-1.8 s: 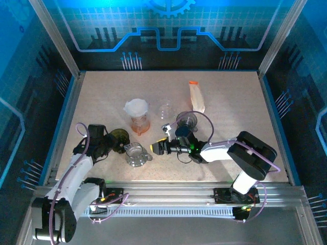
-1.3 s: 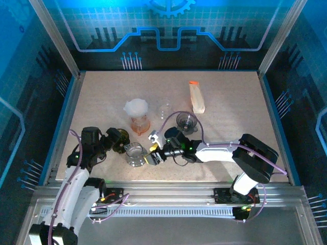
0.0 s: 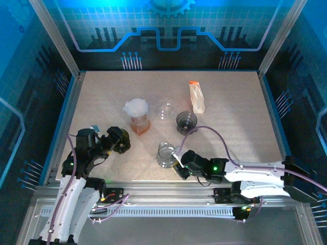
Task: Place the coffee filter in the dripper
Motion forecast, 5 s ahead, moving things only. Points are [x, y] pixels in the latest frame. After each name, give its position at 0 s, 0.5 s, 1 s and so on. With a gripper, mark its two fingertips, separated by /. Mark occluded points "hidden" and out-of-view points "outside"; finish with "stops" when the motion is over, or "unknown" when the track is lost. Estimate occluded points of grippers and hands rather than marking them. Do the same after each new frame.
grey glass coffee server: [167, 155] [172, 155] stops
smoky grey dripper: [187, 122] [187, 122] [187, 122] [187, 122] [187, 122] [185, 121] [182, 131] [178, 141] [175, 144] stops
robot's left gripper: [113, 145]/[122, 132] [114, 144]/[122, 131] [120, 145]/[130, 134] [137, 148]/[150, 143] stops
robot's right gripper: [175, 165]/[176, 163] [179, 167]/[184, 163] [180, 159]/[191, 151] [191, 136]/[203, 133] [192, 134]/[201, 131] [192, 130]/[196, 128] [189, 132]/[191, 131] [189, 147]/[191, 146] [186, 156]/[188, 154] [184, 155]/[186, 154] [180, 159]/[190, 148]

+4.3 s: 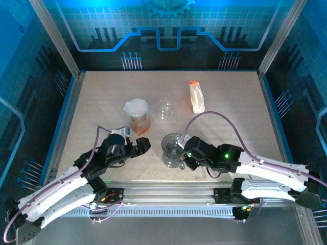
robot's right gripper: [185, 155]/[186, 153] [180, 159]/[189, 150] [183, 150]/[195, 139] [194, 113]/[204, 111] [194, 98]/[199, 98] [194, 92]/[197, 91] [193, 88]/[196, 88] [193, 89]/[195, 89] [194, 91]/[196, 91] [194, 90]/[194, 90] [196, 85]/[197, 85]

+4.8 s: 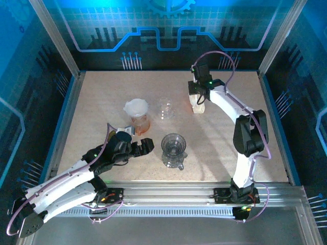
white paper coffee filter: [195, 97] [195, 107] [195, 117] [189, 147] [179, 145] [177, 144] [175, 143] stops
robot's left gripper: [137, 147]/[152, 143] [137, 146]/[151, 142] [137, 145]/[151, 141] [137, 145]/[151, 141] [138, 145]/[152, 142] [143, 143]/[156, 141] [155, 143]/[163, 142] [157, 143]/[164, 143] stops
robot's right gripper: [195, 86]/[195, 86] [200, 85]/[200, 85] [200, 108]/[201, 108] [192, 136]/[192, 136] [183, 133]/[184, 133] [179, 136]/[179, 136] [177, 135]/[181, 132] [179, 138]/[187, 132] [179, 143]/[186, 138] [177, 145]/[184, 140] [176, 144]/[186, 136]

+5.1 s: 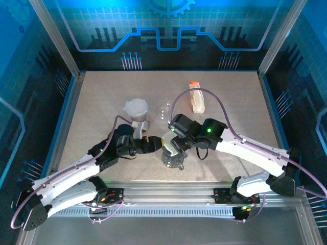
robot's right gripper: [177, 143]/[188, 135] [177, 143]/[187, 136] [181, 141]/[188, 137] [184, 140]/[184, 140] [183, 141]/[183, 141] [180, 142]/[186, 139] [179, 147]/[189, 140] [175, 143]/[187, 136] [174, 146]/[185, 139] stops

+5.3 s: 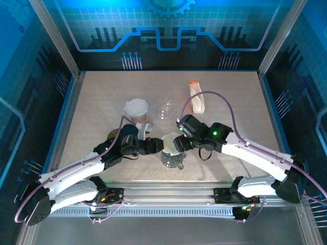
robot's left gripper: [161, 146]/[166, 145] [161, 146]/[166, 145] [161, 146]/[166, 145] [161, 146]/[166, 145] [158, 144]/[166, 143] [145, 146]/[155, 144] [141, 149]/[152, 146] [140, 151]/[151, 147] [143, 153]/[150, 150] [151, 164]/[157, 162] [159, 164]/[164, 162]
robot's right gripper: [178, 143]/[191, 137] [181, 146]/[193, 140] [181, 142]/[194, 136] [183, 140]/[196, 134] [187, 138]/[201, 132] [194, 154]/[206, 148] [188, 170]/[197, 163] [180, 172]/[188, 163] [178, 170]/[187, 162] [180, 169]/[188, 161] [182, 168]/[188, 162]

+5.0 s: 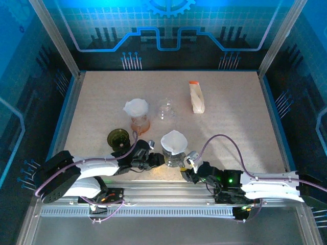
grey glass coffee server: [174, 155] [181, 152] [186, 146] [187, 140] [188, 136] stops
smoky grey dripper: [174, 145] [182, 141] [187, 135] [189, 129] [189, 124] stops
white paper coffee filter: [174, 142] [182, 137] [188, 131] [189, 125] [189, 120] stops
robot's left gripper: [159, 164]/[164, 162] [167, 159]/[171, 157] [171, 150]/[175, 148] [173, 144]/[177, 142] [173, 140]/[176, 138] [170, 143]/[175, 140] [168, 149]/[173, 146] [150, 146]/[159, 143] [141, 149]/[154, 146] [137, 149]/[149, 146] [135, 151]/[148, 148]
robot's right gripper: [182, 168]/[188, 162] [184, 161]/[191, 156] [188, 155]/[195, 152] [187, 149]/[194, 146] [191, 145]/[198, 144] [191, 143]/[199, 141] [195, 148]/[205, 147] [200, 147]/[210, 146] [196, 131]/[209, 127] [178, 98]/[189, 96] [169, 98]/[178, 96]

